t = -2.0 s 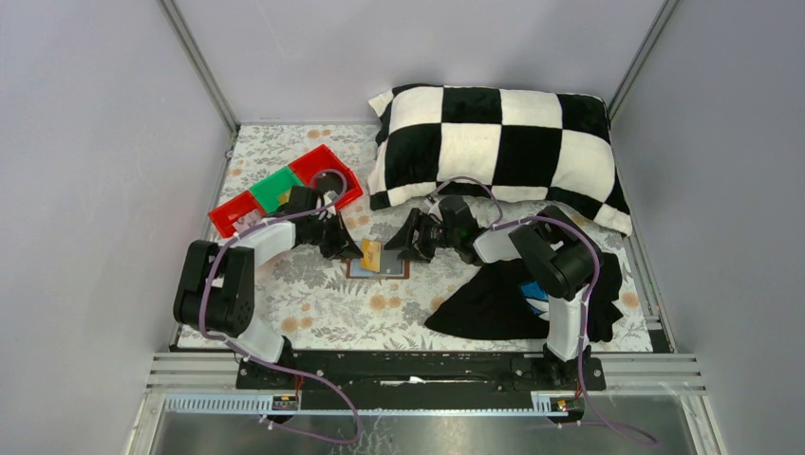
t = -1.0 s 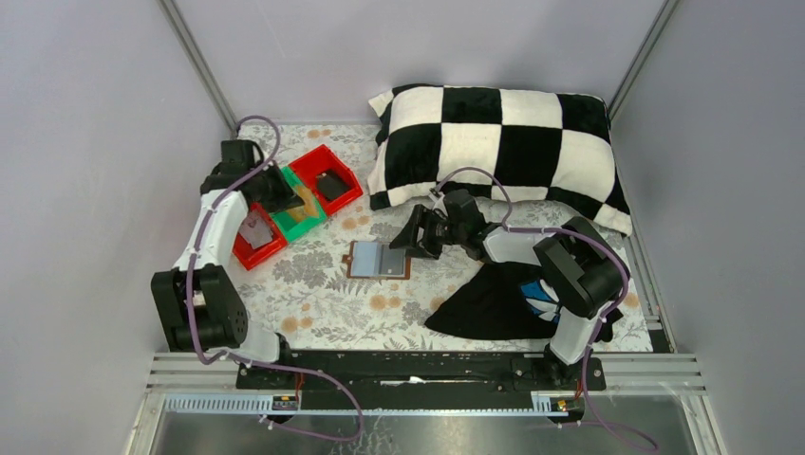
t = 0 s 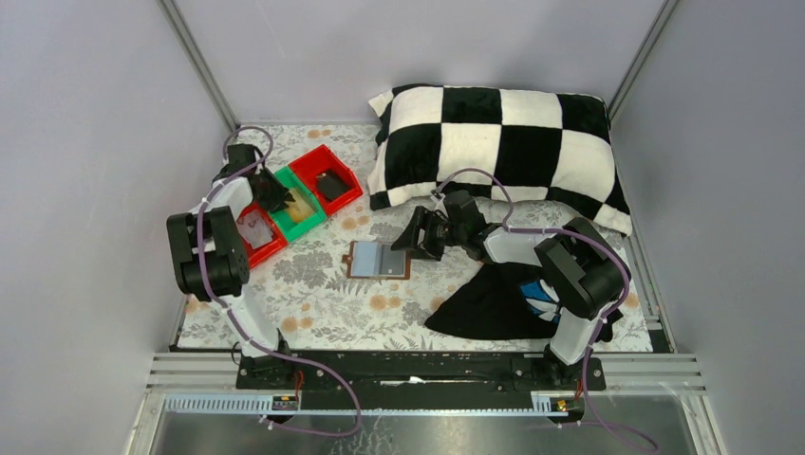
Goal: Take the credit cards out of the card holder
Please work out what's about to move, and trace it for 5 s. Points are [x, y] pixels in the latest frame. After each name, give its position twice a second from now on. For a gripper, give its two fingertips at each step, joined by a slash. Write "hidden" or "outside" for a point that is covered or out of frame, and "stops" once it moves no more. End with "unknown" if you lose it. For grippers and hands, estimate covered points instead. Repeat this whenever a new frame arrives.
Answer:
robot's left gripper: [287, 204]/[292, 200] [310, 186]/[319, 181] [355, 252]/[364, 248] [358, 261]/[366, 258] [360, 260]/[368, 257] [361, 260]/[368, 256] [360, 260]/[368, 256] [361, 260]/[368, 257] [361, 260]/[368, 257] [357, 260]/[365, 257] [327, 240]/[336, 235]
robot's right gripper: [392, 248]/[407, 255] [392, 247]/[407, 255] [393, 250]/[407, 257] [392, 251]/[406, 258] [391, 253]/[405, 260] [392, 254]/[405, 261] [391, 253]/[405, 260] [390, 255]/[403, 262] [386, 253]/[399, 260] [374, 245]/[387, 251] [358, 244]/[371, 250]

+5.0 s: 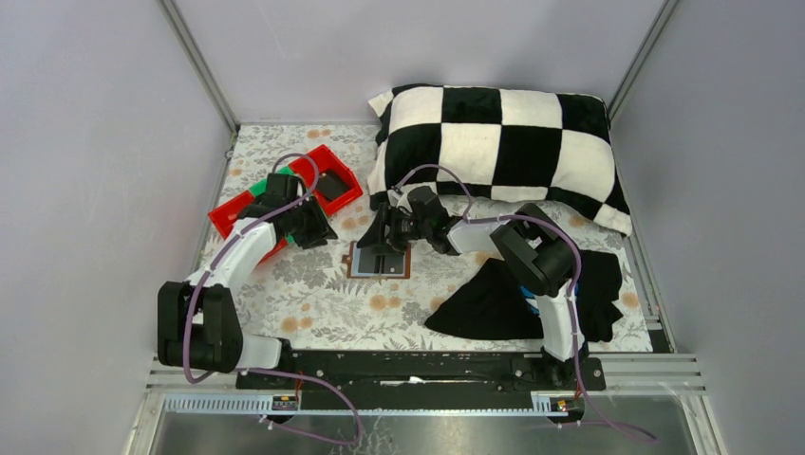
black credit card: [370, 259] [370, 259] [370, 259] [370, 259] [374, 258] [389, 260] stops
robot's left gripper: [327, 241]/[336, 236] [358, 248]/[366, 244] [358, 263]/[365, 259] [358, 261]/[366, 257] [359, 261]/[366, 257] [359, 260]/[366, 256] [361, 257]/[369, 252] [374, 263]/[381, 259] [376, 262]/[383, 258] [375, 258]/[386, 253] [383, 260]/[388, 257]
robot's right gripper: [358, 245]/[371, 251] [376, 249]/[388, 256] [378, 254]/[388, 260] [378, 254]/[382, 257] [381, 259]/[381, 259] [397, 261]/[397, 261] [397, 260]/[397, 260] [395, 259]/[396, 259] [393, 258]/[393, 258] [396, 259]/[396, 259] [390, 253]/[390, 253]

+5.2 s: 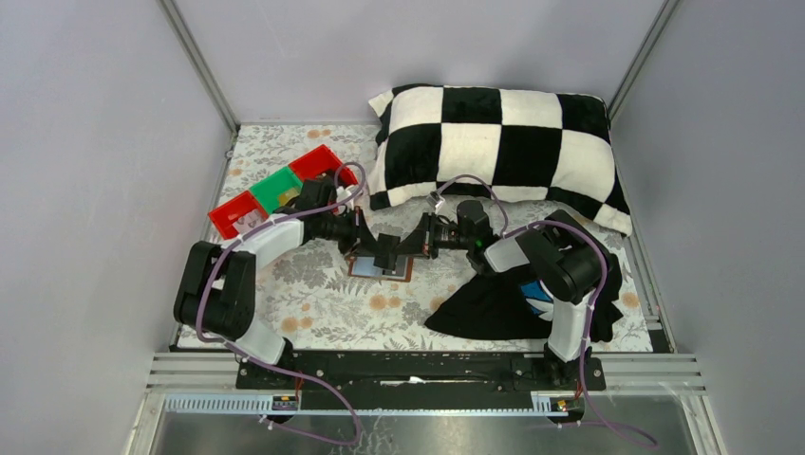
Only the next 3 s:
black credit card: [387, 251] [358, 212] [333, 179] [332, 185] stops
robot's left gripper: [385, 254]/[385, 254] [355, 203]/[355, 203] [324, 174]/[324, 174] [318, 184]/[318, 184] [317, 185]/[326, 181] [321, 140]/[333, 134] [314, 177]/[332, 173]
robot's right gripper: [392, 251]/[392, 251] [394, 247]/[408, 253] [401, 253]/[417, 258] [402, 254]/[418, 259] [402, 255]/[418, 260] [403, 256]/[420, 261] [434, 201]/[467, 200]

